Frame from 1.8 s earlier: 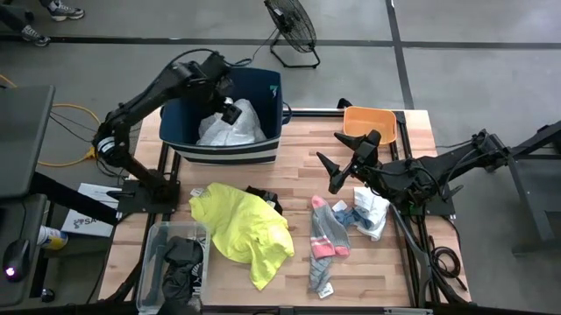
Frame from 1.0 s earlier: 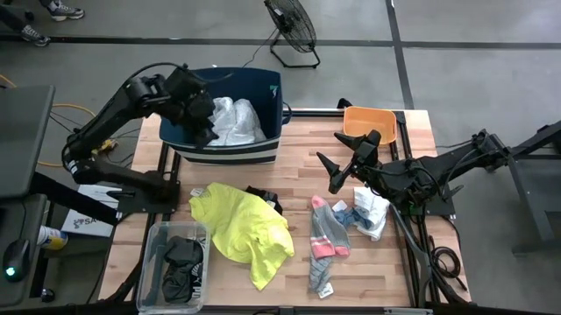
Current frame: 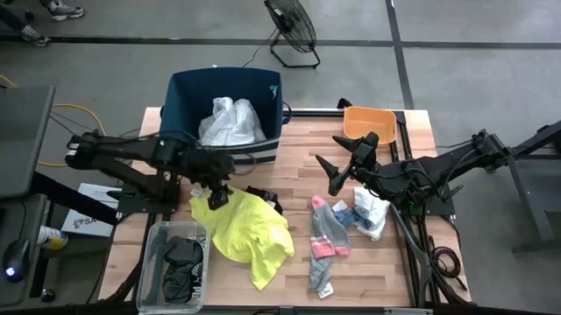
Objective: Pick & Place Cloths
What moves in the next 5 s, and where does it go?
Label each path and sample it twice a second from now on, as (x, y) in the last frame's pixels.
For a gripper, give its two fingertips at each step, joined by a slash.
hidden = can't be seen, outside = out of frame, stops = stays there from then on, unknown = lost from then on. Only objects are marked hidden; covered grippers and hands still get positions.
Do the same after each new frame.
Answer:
neon yellow shirt: (245, 230) (245, 230) (245, 230) (245, 230) (245, 230) (245, 230) (245, 230) (244, 230) (245, 230) (249, 222) (251, 208)
robot's left gripper: (230, 178)/(234, 191) (237, 190)/(239, 203) (241, 197)/(245, 209) (244, 199)/(250, 210) (243, 200)/(249, 212) (242, 203)/(248, 214) (243, 205)/(247, 213) (244, 208)/(244, 209) (246, 206)/(246, 206) (244, 196)/(244, 196) (250, 185)/(250, 185)

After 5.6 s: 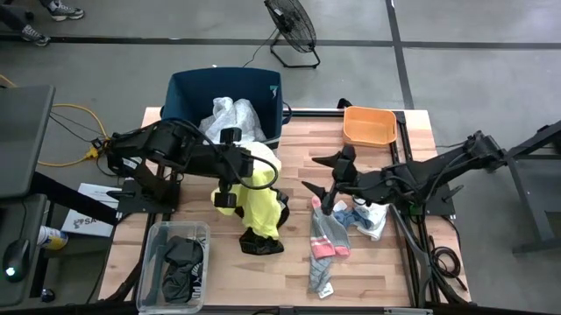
neon yellow shirt: (255, 189) (263, 176) (267, 161) (254, 132) (230, 108) (209, 86) (208, 89) (211, 99) (213, 109) (216, 123) (216, 126)
robot's left gripper: (252, 170)/(252, 170) (259, 167)/(259, 167) (258, 133)/(258, 133) (233, 94)/(233, 94) (207, 74)/(207, 74) (182, 52)/(182, 52) (186, 55)/(186, 55) (190, 62)/(190, 62) (202, 82)/(202, 82) (218, 104)/(218, 104) (226, 121)/(226, 121)

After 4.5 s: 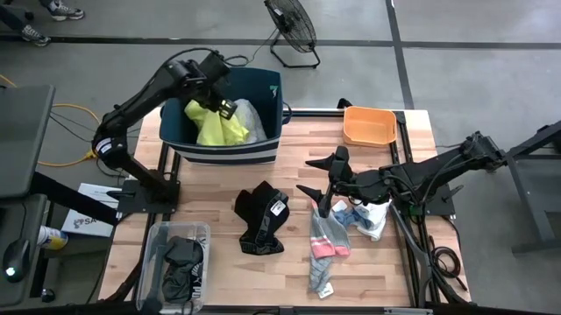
robot's left gripper: (218, 104)/(218, 104) (226, 121)/(226, 121) (228, 126)/(230, 127) (225, 121)/(233, 127) (219, 111)/(228, 118) (216, 106)/(224, 115) (236, 133)/(238, 147) (245, 149)/(246, 162) (249, 160)/(250, 174) (256, 188)/(255, 202) (259, 192)/(263, 204)
robot's right gripper: (298, 185)/(306, 163) (298, 185)/(306, 164) (298, 185)/(307, 164) (298, 185)/(307, 164) (298, 185)/(307, 164) (299, 186)/(306, 163) (300, 190)/(306, 168) (304, 191)/(305, 170) (326, 187)/(323, 168) (342, 185)/(339, 167) (340, 186)/(337, 168)

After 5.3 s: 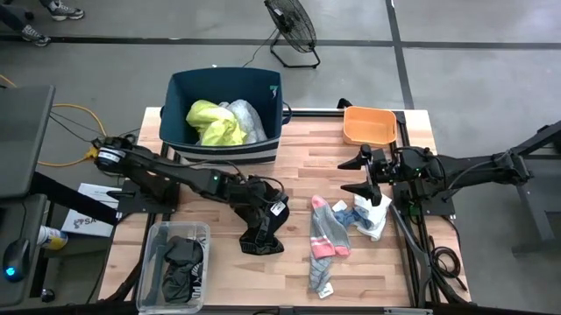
black underwear with white tag: (261, 219) (261, 219) (261, 219) (261, 219) (262, 222) (260, 225) (259, 227) (249, 230) (242, 223) (241, 216) (221, 232)
robot's left gripper: (258, 196)/(264, 207) (258, 203)/(263, 214) (261, 203)/(265, 215) (261, 199)/(270, 218) (261, 201)/(270, 219) (264, 209)/(266, 222) (265, 217)/(265, 218) (256, 220)/(256, 221) (240, 212)/(239, 212) (237, 209)/(237, 209) (218, 222)/(218, 223)

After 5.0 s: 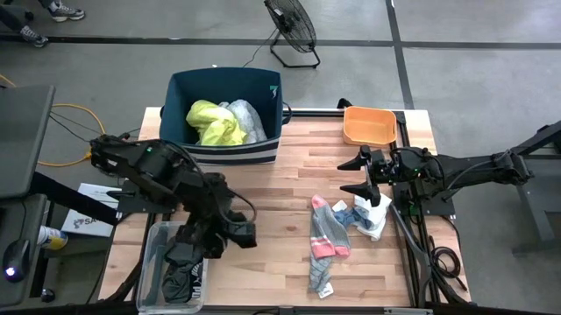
black underwear with white tag: (221, 232) (196, 252) (190, 255) (184, 259) (180, 261) (180, 262) stops
robot's left gripper: (218, 222)/(218, 223) (190, 245)/(189, 246) (169, 251)/(169, 252) (166, 249)/(166, 250) (185, 258)/(185, 259) (179, 253)/(179, 254) (182, 252)/(182, 252) (182, 250)/(182, 259) (181, 253)/(181, 266) (173, 243)/(176, 255) (171, 234)/(175, 245)

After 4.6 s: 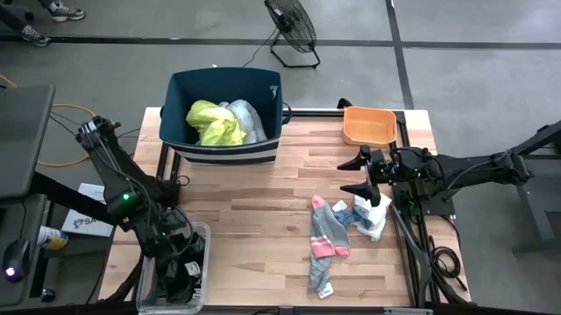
robot's left gripper: (171, 239)/(174, 251) (173, 233)/(177, 245) (184, 227)/(186, 240) (215, 203)/(216, 216) (241, 198)/(242, 212) (246, 193)/(247, 207) (252, 198)/(252, 212) (246, 197)/(246, 211) (237, 192)/(236, 205) (232, 190)/(231, 204) (235, 184)/(233, 198)
robot's right gripper: (340, 187)/(337, 169) (340, 187)/(337, 169) (340, 187)/(337, 169) (340, 187)/(337, 169) (340, 187)/(337, 169) (340, 187)/(337, 169) (350, 208)/(339, 189) (343, 197)/(337, 177) (338, 182)/(337, 168) (338, 175)/(341, 164) (346, 172)/(358, 165)

